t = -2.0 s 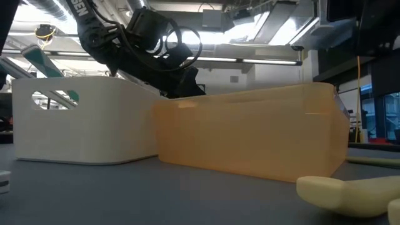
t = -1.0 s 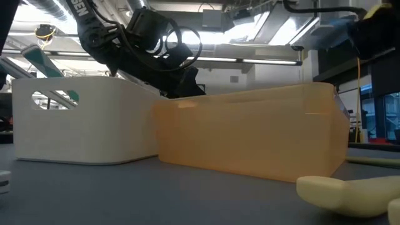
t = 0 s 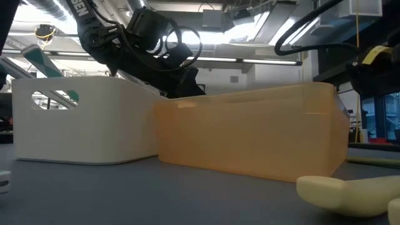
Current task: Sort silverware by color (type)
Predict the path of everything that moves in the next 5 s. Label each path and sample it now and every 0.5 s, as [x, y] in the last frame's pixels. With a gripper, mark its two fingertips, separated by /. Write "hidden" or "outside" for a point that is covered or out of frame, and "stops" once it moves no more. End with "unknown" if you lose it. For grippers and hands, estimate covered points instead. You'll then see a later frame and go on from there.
cream-handled knife: [373, 162] [373, 162] [373, 162] [371, 162] [371, 162] [373, 146] [385, 116] [362, 73] [328, 29] [276, 70] [262, 97]
robot's right gripper: outside outside outside outside outside outside outside outside [292, 26]/[293, 29] [254, 55]/[256, 58] [249, 87]/[251, 89]

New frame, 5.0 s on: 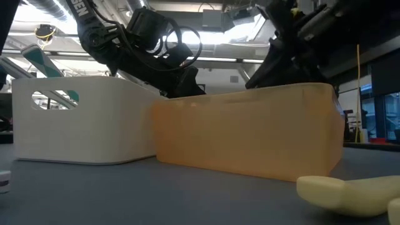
cream-handled knife: [262, 97] [262, 103] [264, 105] [266, 109] [269, 113] hidden hidden hidden hidden hidden hidden
robot's left gripper: [205, 100]/[210, 100] [205, 100]/[210, 100] [205, 100]/[210, 100] [205, 100]/[210, 100] [205, 100]/[210, 100] [205, 100]/[210, 100] [205, 100]/[210, 100] [205, 99]/[210, 100] [204, 64]/[208, 61] [189, 2]/outside outside
robot's right gripper: [249, 87]/[251, 89] [250, 92]/[252, 94] [250, 92]/[252, 95] [252, 95]/[254, 98] [259, 104]/[261, 106] [258, 104]/[262, 108] [256, 102]/[264, 110] [256, 102]/[264, 110] [255, 98]/[263, 107] [254, 75]/[262, 85] [255, 51]/[261, 62]

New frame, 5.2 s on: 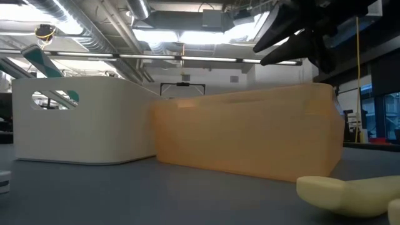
white plastic bin: [88, 120] [88, 120] [88, 120] [88, 120] [88, 120] [88, 120] [94, 120] [110, 119] stops
orange plastic bin: [251, 131] [251, 131] [251, 131] [251, 131] [251, 131] [251, 131] [260, 131] [281, 131] stops
knife with teal and white handle: [4, 182] [4, 182] [4, 182] [5, 182] [5, 181] [6, 181] [9, 180] [13, 179] [11, 180] [17, 180] [25, 159]

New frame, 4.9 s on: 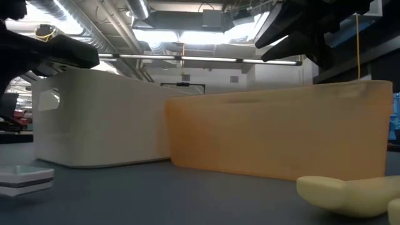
knife with teal and white handle: [24, 180] [26, 75] hidden hidden [184, 176] stops
robot's left gripper: outside outside outside outside outside outside outside [207, 17]/outside [202, 79]/[201, 64] [213, 115]/[211, 106] [175, 143]/[169, 144]
robot's right gripper: [257, 45]/[262, 55] [256, 43]/[261, 53] [253, 27]/[257, 40] outside outside outside outside outside outside outside outside

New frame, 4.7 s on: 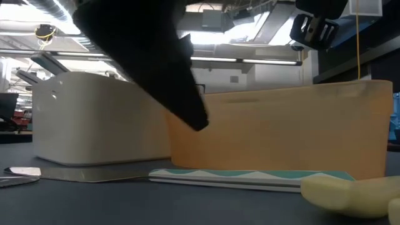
knife with teal and white handle: [184, 178] [184, 178] [180, 176] [175, 174] [170, 173] [171, 173] [197, 106] [225, 52] [241, 36] [250, 35] [257, 37]
robot's left gripper: [203, 126]/[201, 122] [184, 135]/[180, 133] [213, 107]/[209, 102] [197, 160]/[193, 168] [188, 184]/[183, 193] [184, 190]/[183, 191] [203, 128]/[202, 128] [232, 24]/[232, 21] [246, 31]/[247, 27] [262, 45]/[263, 42] [274, 44]/[275, 41]
robot's right gripper: outside outside outside outside outside outside/[292, 4] outside/[291, 4] outside outside [326, 10]/[313, 33] [335, 19]/[321, 41]

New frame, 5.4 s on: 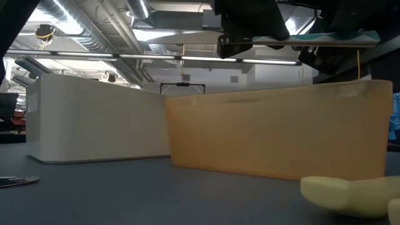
knife with teal and white handle: [262, 39] [263, 37] [257, 33] [257, 28] [262, 25] hidden hidden hidden hidden hidden hidden
robot's left gripper: [282, 41]/[283, 38] [283, 40]/[284, 38] [281, 45]/[286, 31] [222, 2]/outside outside outside outside outside outside outside outside
robot's right gripper: [345, 25]/[331, 47] [339, 38]/[338, 39] [337, 38]/[336, 39] [315, 36]/[315, 36] [270, 16]/[270, 16] outside outside outside outside outside outside

